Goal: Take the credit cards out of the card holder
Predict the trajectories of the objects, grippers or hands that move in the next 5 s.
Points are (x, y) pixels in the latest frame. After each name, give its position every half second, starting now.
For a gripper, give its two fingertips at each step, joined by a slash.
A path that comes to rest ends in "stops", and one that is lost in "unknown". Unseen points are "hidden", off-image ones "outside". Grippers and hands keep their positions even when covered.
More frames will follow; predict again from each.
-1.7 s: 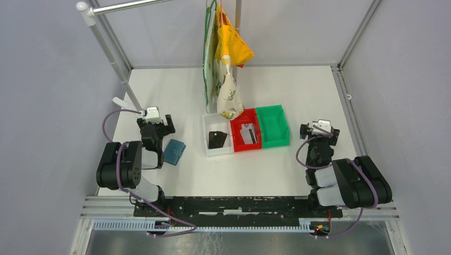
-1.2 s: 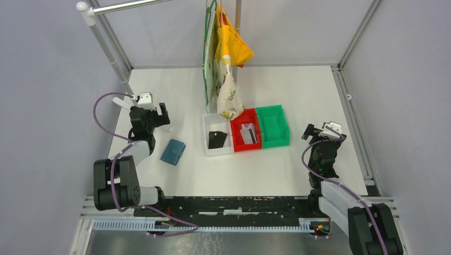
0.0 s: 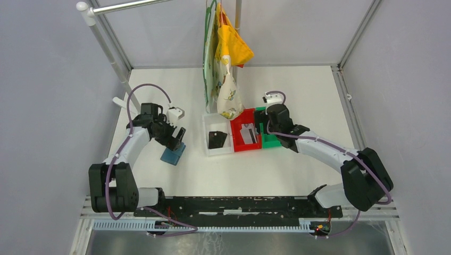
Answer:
blue card holder: (173, 151) (173, 151) (173, 151) (175, 153) (176, 154) (177, 154) (178, 154) (181, 155) (186, 156) stops
robot's left gripper: (166, 137)/(180, 146) (167, 139)/(180, 149) (169, 144)/(181, 155) (174, 145)/(184, 155) (177, 145)/(188, 157) (162, 142)/(173, 152) (166, 151)/(176, 159) (168, 153)/(175, 159) (180, 148)/(180, 148) (178, 154)/(183, 161) (170, 154)/(175, 158)
robot's right gripper: (256, 125)/(274, 121) (253, 127)/(269, 123) (261, 126)/(270, 125) (268, 127)/(277, 127) (261, 126)/(277, 127) (252, 127)/(268, 125) (249, 127)/(265, 125) (248, 127)/(264, 125) (239, 129)/(254, 125) (224, 139)/(238, 131) (222, 141)/(237, 132)

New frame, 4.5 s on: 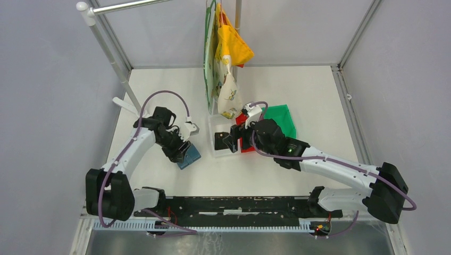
robot's left gripper: (178, 154)/(183, 161) (170, 154)/(175, 158) (175, 154)/(180, 158) (178, 156)/(180, 157) (179, 156)/(179, 157) (177, 155)/(178, 155) (176, 154)/(180, 157) (178, 154)/(181, 158) (175, 150)/(176, 151) stops
robot's right gripper: (224, 139)/(238, 131) (222, 141)/(237, 132) (219, 146)/(233, 136) (196, 161)/(207, 148) (186, 166)/(195, 152) (187, 163)/(194, 153) (191, 155)/(191, 155) (189, 144)/(189, 144) (190, 164)/(199, 153) (193, 163)/(199, 155) (195, 164)/(201, 157)

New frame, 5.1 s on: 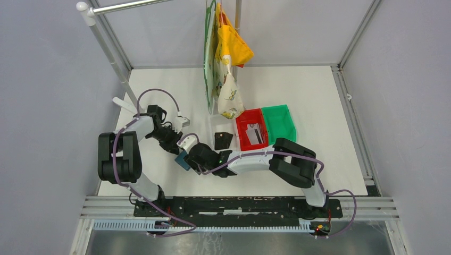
blue card holder: (189, 157) (189, 157) (193, 156) (194, 145) (203, 123) (206, 116) (206, 114) (204, 105) (206, 110) (204, 115) (202, 117)
robot's left gripper: (177, 152)/(179, 153) (178, 153)/(179, 154) (177, 148)/(180, 152) (181, 137)/(187, 145) (190, 122)/(193, 129) (198, 119)/(198, 122) (197, 120)/(197, 120) (196, 110)/(197, 112) (197, 116)/(198, 117) (194, 119)/(196, 121) (193, 122)/(194, 124)
robot's right gripper: (194, 164)/(201, 156) (193, 163)/(197, 158) (198, 157)/(198, 157) (199, 143)/(199, 143) (209, 128)/(209, 128) (210, 121)/(210, 121) (204, 126)/(216, 116) (209, 118)/(226, 110) (199, 124)/(209, 121) (201, 120)/(210, 121) (199, 119)/(208, 120)

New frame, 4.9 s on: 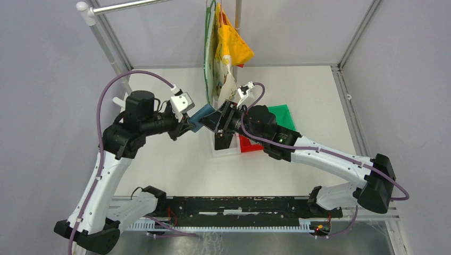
blue card holder: (203, 117) (201, 118) (199, 117) (198, 117) (200, 117) (206, 116) (212, 116) (209, 122) (207, 129) (205, 137) (207, 138)
robot's left gripper: (194, 122)/(195, 124) (193, 123)/(194, 126) (191, 124)/(192, 126) (189, 121)/(191, 124) (191, 120)/(192, 123) (197, 121)/(198, 124) (204, 121)/(205, 123) (203, 119)/(207, 132) (198, 118)/(208, 134) (191, 129)/(203, 146) (192, 130)/(204, 147)
robot's right gripper: (199, 119)/(208, 121) (201, 120)/(208, 122) (199, 121)/(205, 123) (198, 121)/(199, 122) (205, 125)/(205, 125) (211, 125)/(223, 122) (212, 129)/(219, 121) (222, 125)/(222, 125) (218, 123)/(218, 123) (214, 120)/(214, 120) (215, 121)/(215, 121)

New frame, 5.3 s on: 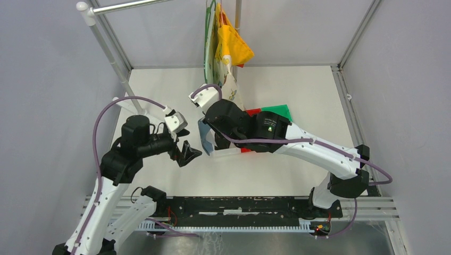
blue card holder: (207, 137) (198, 143) (189, 147) (192, 144) (210, 136) (217, 130) (217, 130) (217, 129) (217, 130) (219, 131) (223, 132)
robot's left gripper: (190, 133)/(202, 151) (188, 126)/(201, 143) (188, 131)/(196, 140) (191, 137)/(191, 137) (207, 128)/(207, 128) (214, 123)/(214, 123) (213, 122)/(213, 122) (213, 121)/(213, 121) (213, 122)/(213, 122) (213, 117)/(213, 125) (204, 115)/(206, 134)
robot's right gripper: (217, 118)/(217, 118) (207, 123)/(207, 123) (198, 128)/(198, 128) (196, 132)/(202, 126) (233, 137)/(249, 116) (223, 146)/(233, 124) (227, 150)/(232, 131) (223, 144)/(226, 130) (222, 133)/(224, 120) (226, 125)/(226, 125) (229, 127)/(229, 127)

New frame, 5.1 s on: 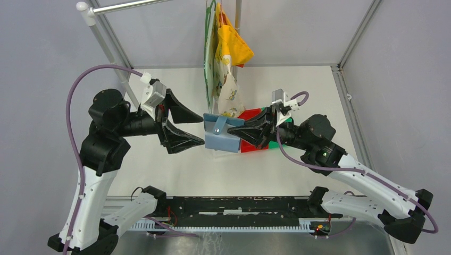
blue card holder: (223, 132) (216, 136) (215, 133) (216, 127) stops
robot's left gripper: (204, 118)/(205, 138) (205, 118)/(208, 134) (211, 130)/(211, 130) (212, 117)/(212, 117) (212, 118)/(212, 118) stops
robot's right gripper: (228, 128)/(228, 128) (219, 134)/(219, 134) (217, 138)/(217, 123) (229, 152)/(228, 139) (227, 145)/(227, 140) (225, 145)/(226, 133) (226, 149)/(226, 136) (231, 148)/(230, 139) (231, 156)/(230, 143) (231, 150)/(230, 142) (228, 146)/(228, 134)

